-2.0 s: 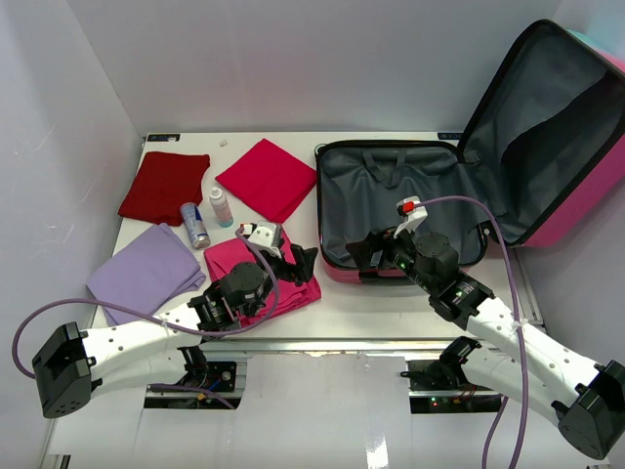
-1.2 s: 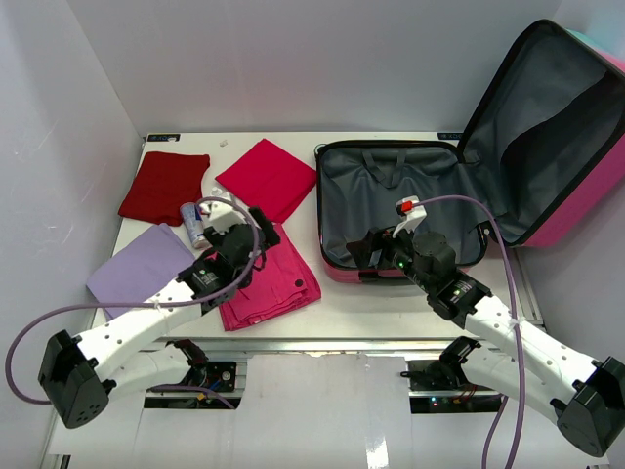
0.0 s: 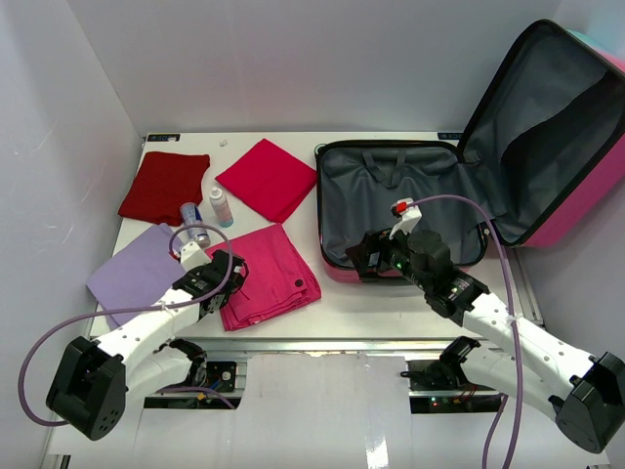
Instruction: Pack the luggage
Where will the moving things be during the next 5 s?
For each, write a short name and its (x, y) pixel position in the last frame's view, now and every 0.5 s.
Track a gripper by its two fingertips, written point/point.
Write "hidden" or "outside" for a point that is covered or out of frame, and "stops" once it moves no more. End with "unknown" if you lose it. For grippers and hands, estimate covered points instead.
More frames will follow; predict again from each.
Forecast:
pink folded trousers: (263, 276) (263, 276) (263, 276) (265, 276) (265, 276) (265, 275) (266, 274) (270, 274) (275, 271) (283, 241) (313, 209)
robot's left gripper: (207, 296)/(231, 278) (211, 293)/(231, 276) (217, 289)/(232, 277) (227, 281)/(230, 278) (226, 281)/(230, 278) (223, 285)/(231, 277) (228, 281)/(232, 277) (233, 282)/(237, 279) (237, 269)/(241, 266) (245, 235)/(250, 233) (296, 192)/(301, 190)
robot's right gripper: (346, 250)/(372, 242) (346, 248)/(372, 240) (318, 222)/(343, 210) (271, 245)/(294, 231) (275, 266)/(298, 252) (274, 266)/(294, 255) (276, 264)/(284, 260) (283, 270)/(291, 266) (289, 262)/(297, 258) (291, 234)/(299, 230) (343, 191)/(351, 188)

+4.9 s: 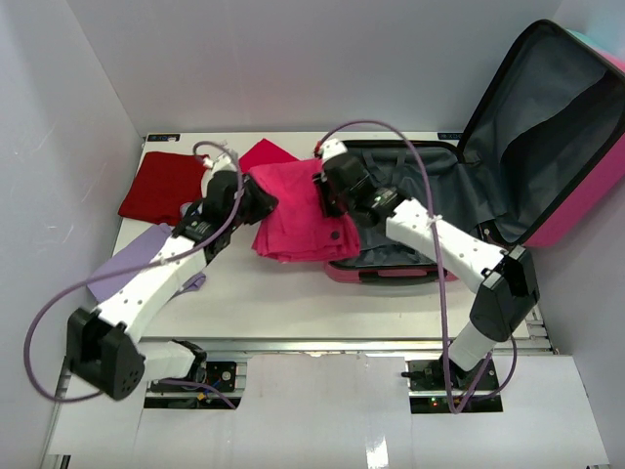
pink folded trousers: (304, 211) (375, 195) (378, 201) stops
robot's left gripper: (273, 203)/(278, 200) (356, 181)/(361, 180) (346, 195)/(351, 194) (338, 195)/(357, 192) (351, 173)/(351, 173) (317, 181)/(317, 181) (251, 207)/(251, 207) (235, 216)/(235, 216) (204, 225)/(212, 216) (221, 237)/(242, 220) (208, 218)/(233, 205)
robot's right gripper: (322, 203)/(330, 199) (394, 180)/(402, 180) (388, 192)/(396, 193) (387, 192)/(400, 193) (403, 176)/(408, 177) (394, 200)/(395, 201) (330, 180)/(330, 180) (332, 196)/(332, 196) (322, 173)/(329, 170) (272, 206)/(285, 195) (292, 198)/(314, 183)

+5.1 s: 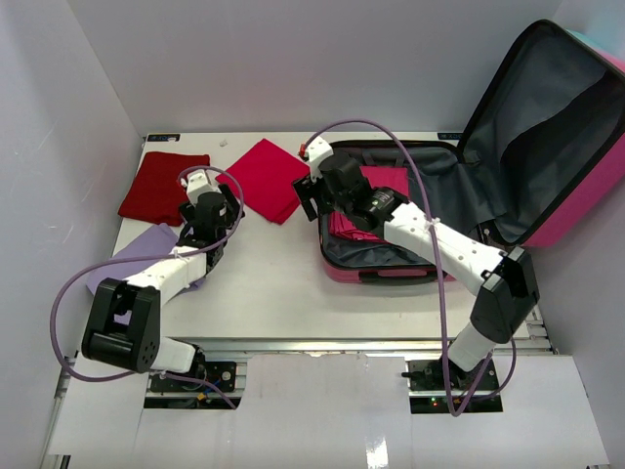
robot's left gripper: (206, 213)/(232, 201) (210, 208)/(235, 199) (216, 203)/(231, 198) (255, 181)/(272, 180) (353, 204)/(366, 218) (356, 236)/(363, 252) (360, 243)/(367, 261) (362, 242)/(370, 265) (274, 183)/(298, 187) (173, 214)/(195, 194) (185, 242)/(205, 225)
robot's right gripper: (304, 202)/(328, 186) (320, 198)/(346, 183) (329, 192)/(357, 178) (378, 173)/(413, 167) (436, 180)/(473, 182) (434, 184)/(471, 185) (439, 185)/(476, 186) (438, 185)/(474, 187) (412, 186)/(447, 184) stops

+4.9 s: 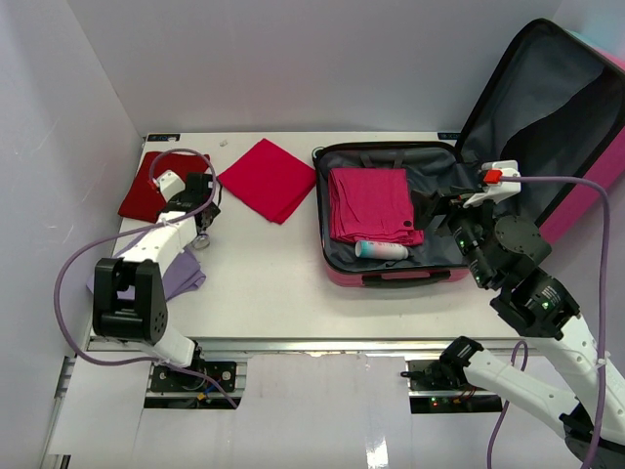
blue and silver spray can: (194, 226) (194, 226) hidden hidden hidden (439, 246) (445, 248) stops
robot's left gripper: (182, 233)/(203, 215) (185, 242)/(203, 226) (188, 243)/(203, 231) (207, 223)/(224, 214) (354, 209)/(369, 222) (414, 244)/(421, 263) (437, 244)/(442, 262) (432, 249)/(436, 267) (430, 244)/(436, 268) (429, 225)/(441, 253) (369, 180)/(397, 192)
robot's right gripper: (412, 190)/(446, 186) (412, 191)/(446, 186) (413, 191)/(448, 186) (417, 191)/(452, 187) (446, 193)/(480, 191) (464, 195)/(497, 195) (466, 194)/(499, 195) (464, 194)/(498, 194) (461, 193)/(495, 193) (458, 193)/(493, 193) (453, 192)/(487, 192)

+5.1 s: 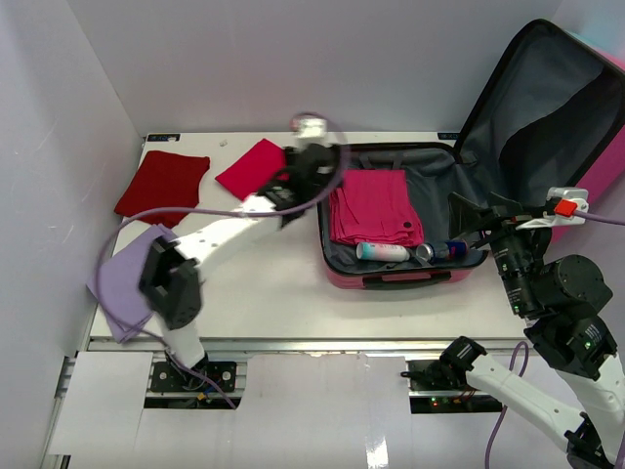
purple folded cloth: (145, 279) (145, 279) (145, 279) (148, 283) (201, 270) (227, 265) stops
robot's left gripper: (304, 171)/(333, 170) (216, 214)/(236, 197) (176, 266)/(183, 246) (181, 276)/(185, 263) (232, 268)/(241, 259) (252, 256)/(275, 240) (167, 256)/(180, 232) (173, 288)/(183, 262) (173, 280)/(183, 254) stops
robot's right gripper: (450, 192)/(484, 191) (440, 191)/(475, 189) (438, 191)/(473, 188) (433, 190)/(468, 187) (432, 190)/(467, 187) (425, 189)/(460, 186) (371, 170)/(404, 162) (281, 211)/(306, 197) (252, 227)/(274, 214) (249, 241)/(271, 229) (253, 245)/(262, 240)

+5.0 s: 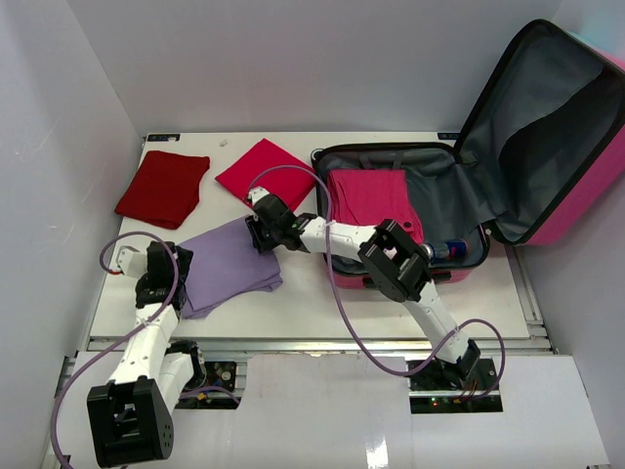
purple folded cloth: (228, 267) (244, 267) (262, 264) (262, 263) (263, 263) (271, 265) (285, 230) (342, 186) (380, 185) (386, 191) (385, 194)
robot's left gripper: (172, 278)/(182, 252) (189, 272)/(203, 253) (210, 258)/(227, 246) (217, 265)/(233, 254) (224, 258)/(238, 251) (237, 259)/(237, 259) (253, 224)/(253, 224) (304, 175)/(304, 175) (348, 178)/(348, 178) (354, 181)/(354, 181) (337, 185)/(355, 185)
robot's right gripper: (255, 245)/(262, 241) (283, 249)/(283, 249) (298, 246)/(299, 246) (298, 246)/(299, 246) (299, 245)/(300, 245) (302, 243)/(302, 243) (308, 206)/(309, 206) (371, 162)/(372, 162) (421, 162)/(421, 162) (418, 175)/(419, 175) (402, 173)/(418, 174)

